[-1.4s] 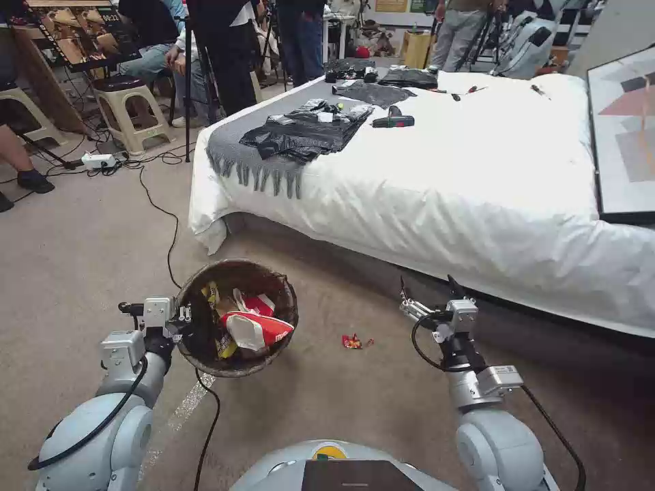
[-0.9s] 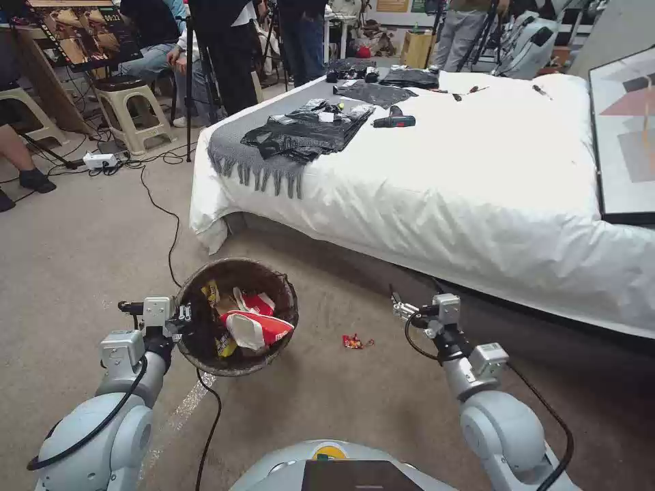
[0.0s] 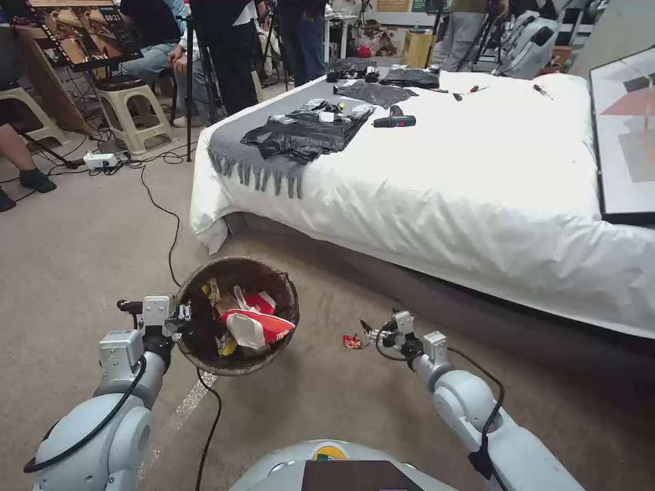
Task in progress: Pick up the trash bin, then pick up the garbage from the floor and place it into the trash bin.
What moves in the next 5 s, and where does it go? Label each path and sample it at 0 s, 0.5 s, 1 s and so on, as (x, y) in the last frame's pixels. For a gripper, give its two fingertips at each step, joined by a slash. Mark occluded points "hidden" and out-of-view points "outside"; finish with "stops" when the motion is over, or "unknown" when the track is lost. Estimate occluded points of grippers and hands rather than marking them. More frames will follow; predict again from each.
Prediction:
robot's right gripper: (390, 314)/(360, 324) (378, 323)/(350, 335) (374, 323)/(347, 333) (361, 327)/(336, 338) (358, 338)/(333, 348) (360, 337)/(335, 347) (360, 341)/(336, 351) (360, 342)/(336, 353) (357, 343)/(341, 350) (351, 347)/(345, 350) (349, 342)/(349, 342)

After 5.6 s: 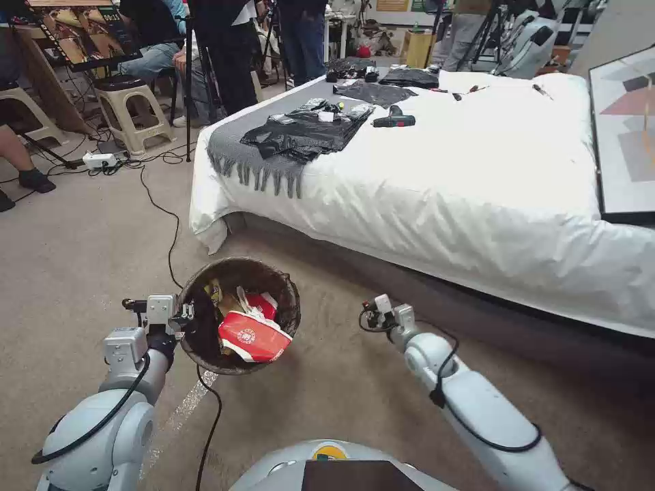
small red wrapper: (368, 309) (351, 271) (293, 267) (261, 282) (235, 297) (222, 305) (227, 319) (235, 326) stops
robot's right gripper: (364, 305)/(363, 305) (346, 269)/(346, 269) (290, 265)/(290, 265) (246, 280)/(246, 280) (231, 304)/(231, 304) (214, 310)/(211, 314) (219, 296)/(198, 321) (231, 283)/(197, 324) (236, 278)/(203, 317) (249, 261)/(214, 298) (298, 223)/(262, 249)

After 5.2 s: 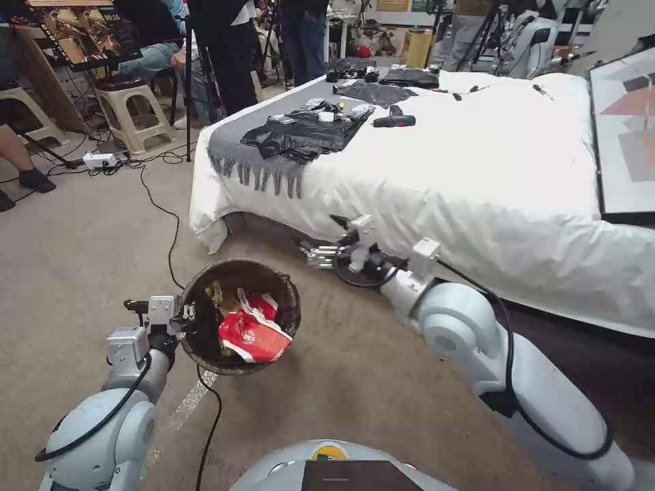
robot's right gripper: (331, 219)/(296, 239) (398, 226)/(360, 239) (467, 261)/(423, 263) (494, 293)/(444, 290) (495, 289)/(444, 287) (487, 285)/(438, 283) (482, 283)/(434, 281) (481, 281)/(433, 280) (477, 282)/(430, 280) stops

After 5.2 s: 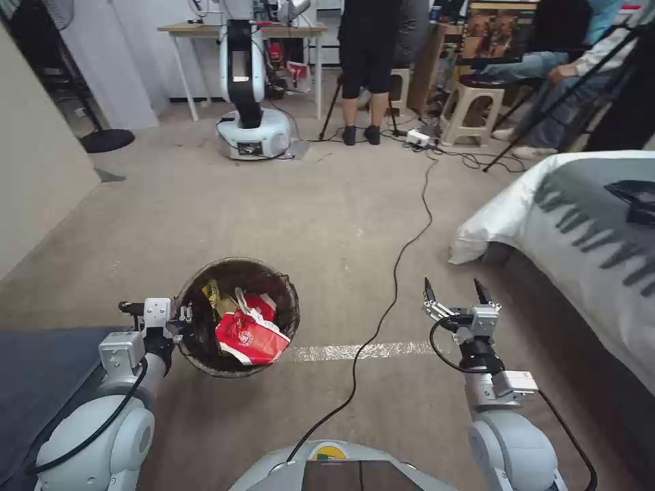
dark round trash bin with litter: (238, 317) (236, 319) (236, 323) (236, 326) (245, 333) (253, 340) (255, 348) (256, 353) (256, 353) (254, 353) (250, 354)
small red wrapper: (235, 324) (233, 326) (233, 329) (233, 332) (241, 338) (248, 344) (250, 349) (250, 352) (250, 353) (244, 353) (235, 353)
robot's left gripper: (189, 290)/(191, 290) (187, 293)/(189, 293) (188, 299)/(190, 299) (187, 312)/(189, 311) (200, 319)/(201, 319) (211, 328)/(212, 328) (212, 336)/(214, 335) (214, 342)/(215, 341) (215, 343)/(216, 343) (213, 345)/(218, 343) (204, 349)/(230, 339)

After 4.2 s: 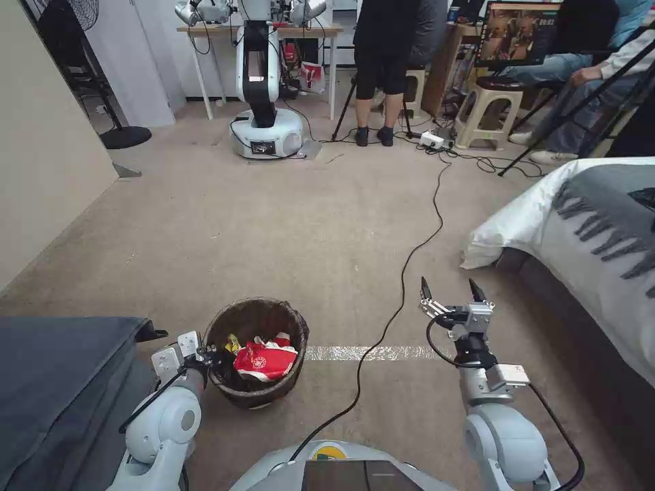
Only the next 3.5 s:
small red wrapper: (250, 353) (240, 353) (231, 353) (226, 353) stops
robot's left gripper: (215, 344)/(216, 344) (210, 346)/(223, 341) (196, 350)/(232, 336) (184, 343)/(225, 328) (174, 331)/(217, 317) (156, 280)/(208, 277) (139, 291)/(198, 289) (134, 302)/(195, 298)
robot's right gripper: (469, 281)/(424, 279) (468, 281)/(423, 279) (466, 281)/(421, 279) (462, 281)/(418, 280) (460, 281)/(416, 280) (461, 285)/(417, 282) (472, 303)/(424, 299) (476, 315)/(427, 309)

